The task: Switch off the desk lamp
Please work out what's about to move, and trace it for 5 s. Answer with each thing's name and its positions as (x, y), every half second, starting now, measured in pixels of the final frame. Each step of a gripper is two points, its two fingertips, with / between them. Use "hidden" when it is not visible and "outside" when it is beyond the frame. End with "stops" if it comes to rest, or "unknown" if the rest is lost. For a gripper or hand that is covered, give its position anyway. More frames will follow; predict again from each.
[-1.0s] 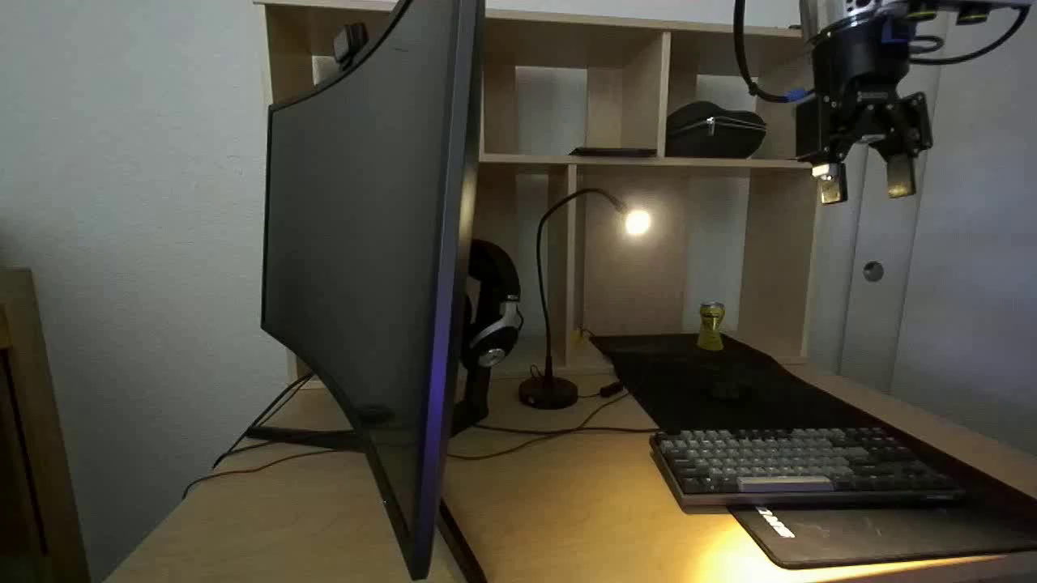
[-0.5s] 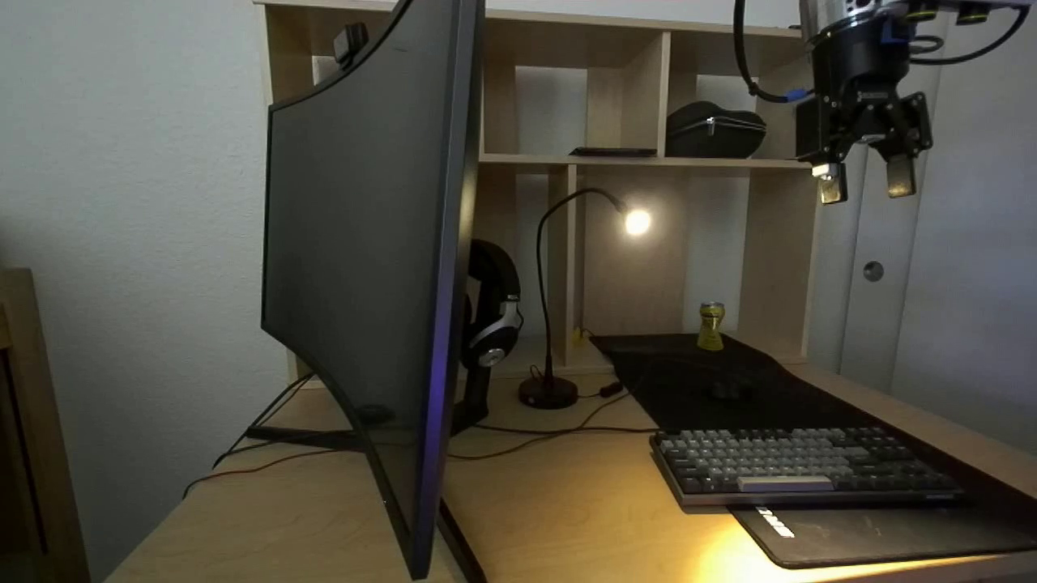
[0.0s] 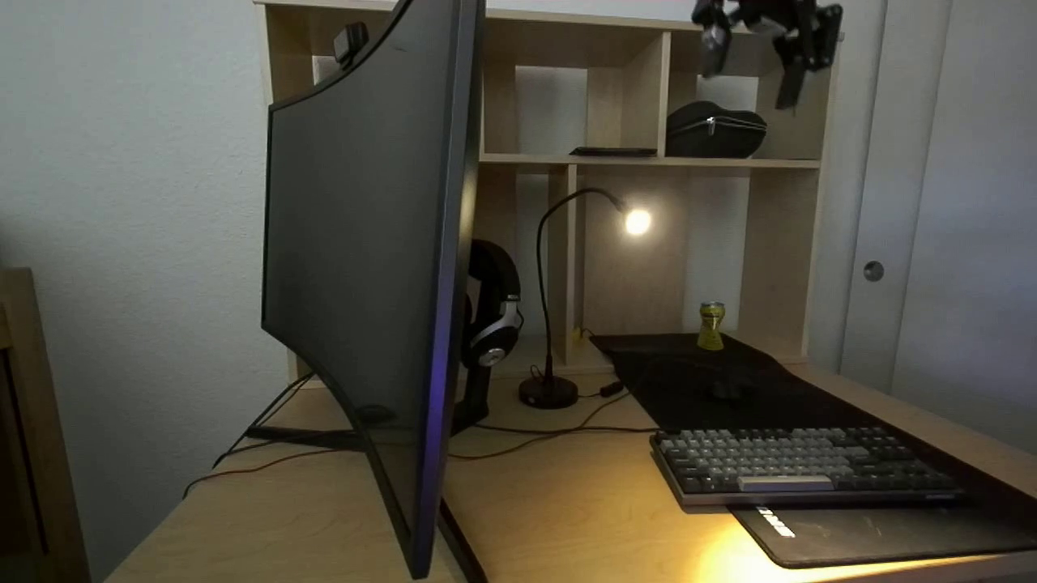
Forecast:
robot gripper: (710, 75)/(784, 107) (672, 5)/(747, 50) (658, 45)/(732, 87) (653, 115)/(716, 151) (648, 146)/(701, 179) (642, 178)/(686, 209) (623, 230)/(665, 259) (622, 254)/(663, 281) (617, 319)/(660, 336) (610, 328)/(654, 347) (601, 344)/(642, 365)

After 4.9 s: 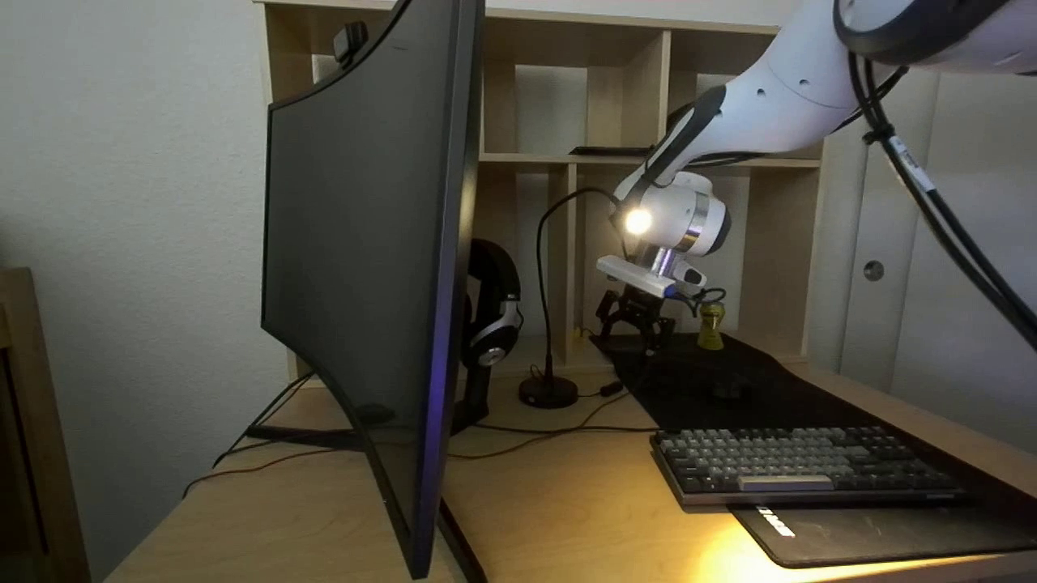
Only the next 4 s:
robot gripper: (601, 343)/(643, 364) (599, 346)/(639, 369) (593, 360)/(630, 384) (592, 366)/(630, 389) (592, 372)/(629, 395) (596, 378)/(623, 394) (601, 379)/(616, 386) (601, 369)/(613, 376) (601, 360)/(610, 365)

